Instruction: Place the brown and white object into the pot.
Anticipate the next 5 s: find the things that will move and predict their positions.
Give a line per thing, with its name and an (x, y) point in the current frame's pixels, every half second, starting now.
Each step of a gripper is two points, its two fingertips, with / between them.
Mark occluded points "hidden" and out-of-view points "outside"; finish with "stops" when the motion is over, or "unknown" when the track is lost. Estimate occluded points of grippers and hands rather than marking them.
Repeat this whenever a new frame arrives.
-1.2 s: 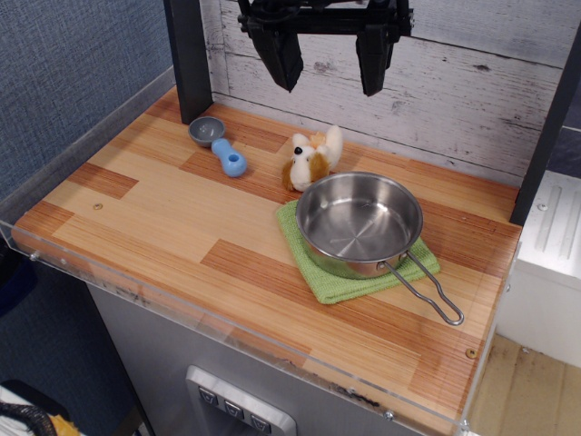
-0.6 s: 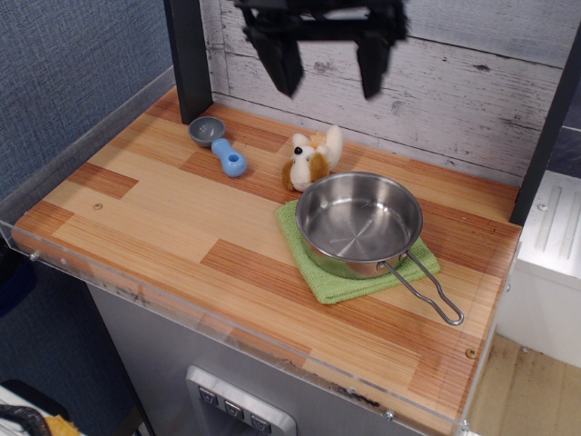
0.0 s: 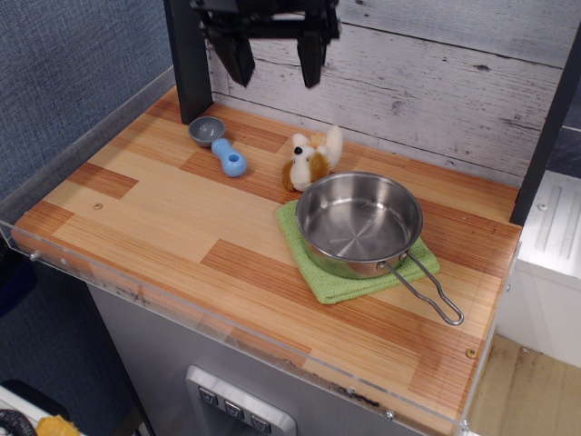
brown and white plush dog: (312, 160) (313, 160) (314, 162) (315, 163) (314, 164) (311, 162) (311, 140) (324, 113) (341, 135) (345, 177) (340, 216)
black robot gripper: (243, 85)/(310, 87) (271, 116)/(333, 119) (281, 136)/(341, 141) (290, 156)/(350, 163) (294, 165)/(341, 169) (294, 166)/(329, 168) (293, 142)/(331, 144) (306, 116)/(346, 119) (324, 137)/(366, 142) (329, 176)/(370, 184) (324, 213)/(366, 225)

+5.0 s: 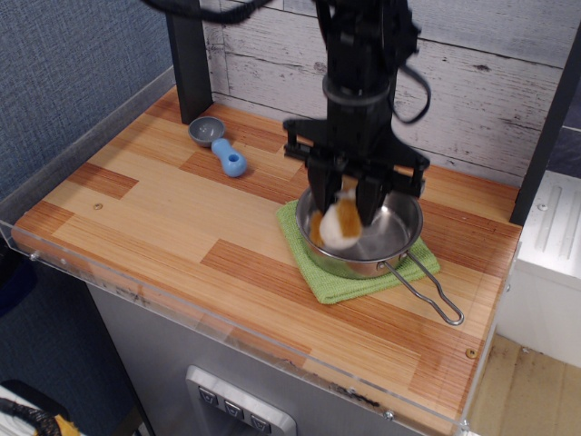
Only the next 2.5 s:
black robot gripper: (324, 213)/(366, 225) (317, 231)/(359, 242) (310, 232)/(363, 246) (304, 232)/(366, 249) (314, 209)/(380, 227) (327, 151)/(396, 167)

